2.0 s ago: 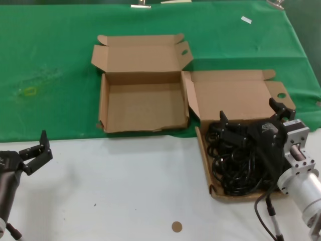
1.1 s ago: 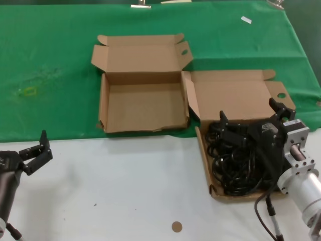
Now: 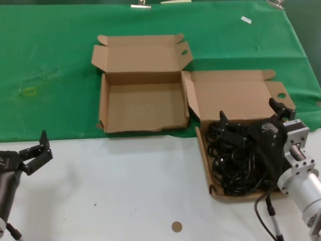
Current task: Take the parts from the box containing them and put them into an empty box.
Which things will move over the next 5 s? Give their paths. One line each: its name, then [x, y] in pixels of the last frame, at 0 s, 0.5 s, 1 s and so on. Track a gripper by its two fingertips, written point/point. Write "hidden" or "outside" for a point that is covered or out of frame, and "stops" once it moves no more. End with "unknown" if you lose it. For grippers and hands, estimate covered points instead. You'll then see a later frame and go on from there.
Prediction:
robot's left gripper: outside/[45, 131] outside/[45, 130] outside/[40, 128] [6, 127]/[31, 125] [15, 125]/[24, 125] [17, 125]/[21, 124] stops
robot's right gripper: [224, 114]/[271, 102] [224, 114]/[271, 102] [224, 116]/[271, 103] [229, 121]/[276, 104] [235, 128]/[276, 100] [246, 140]/[272, 96] [263, 165]/[270, 115] [268, 179]/[260, 127] [269, 172]/[255, 124] [263, 171]/[250, 130] [257, 163]/[250, 140]

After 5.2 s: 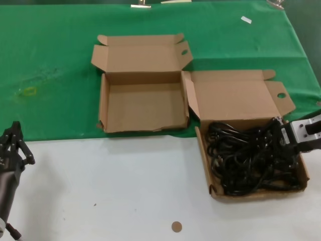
bundled black power cord: [244, 155] [244, 147] [236, 130] [207, 100] [183, 94] [160, 87] [141, 83] [142, 90] [143, 96] stops
robot's left gripper: [17, 125]/[21, 124] [17, 125]/[21, 124] [17, 125]/[21, 124] [17, 125]/[21, 124] [17, 125]/[21, 124] [17, 125]/[21, 124] [17, 125]/[21, 124] [17, 125]/[21, 124] [15, 125]/[24, 125] [8, 127]/[30, 125] outside/[41, 128]
robot's right gripper: [256, 161]/[250, 144] [256, 156]/[253, 148] [247, 132]/[245, 124] [212, 104]/[210, 97] [168, 91]/[167, 83] [150, 87]/[149, 80] [151, 84]/[149, 75] [153, 89]/[149, 69] [144, 100]/[144, 68] [141, 109]/[155, 69] [153, 111]/[181, 76]

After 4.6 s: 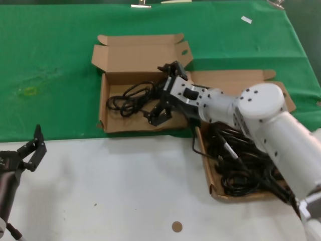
robot's left gripper: [5, 127]/[33, 126] outside/[42, 129] outside/[45, 130] stops
robot's right gripper: [142, 110]/[159, 70] [158, 111]/[187, 78] [187, 113]/[227, 90] [222, 115]/[269, 102] [225, 115]/[272, 103] stops

